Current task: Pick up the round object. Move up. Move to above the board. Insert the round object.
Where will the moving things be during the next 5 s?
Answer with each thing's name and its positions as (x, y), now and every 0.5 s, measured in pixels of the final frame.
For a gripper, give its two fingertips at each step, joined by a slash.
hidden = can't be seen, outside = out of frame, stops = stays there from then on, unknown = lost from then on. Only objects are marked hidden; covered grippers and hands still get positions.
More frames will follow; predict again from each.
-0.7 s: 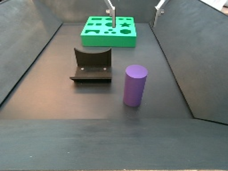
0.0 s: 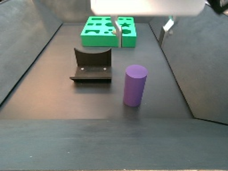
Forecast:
purple cylinder: (135, 86) (136, 86) (137, 86) (138, 84) (139, 79) (140, 74) (148, 68) (168, 48) (180, 26) (158, 11) (146, 4)
gripper: (122, 46)/(157, 46) (123, 65)/(157, 65) (123, 85)/(155, 85) (130, 84)/(144, 84) (131, 86)/(145, 86) (129, 80)/(145, 80) (139, 66)/(157, 67) (161, 45)/(183, 47) (168, 13)/(193, 15) outside outside

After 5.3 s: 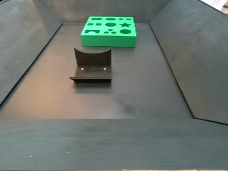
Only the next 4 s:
purple cylinder: hidden hidden hidden hidden hidden hidden (112, 5) (110, 7) (109, 12)
gripper: outside outside outside outside outside outside outside outside (104, 8)/(113, 8)

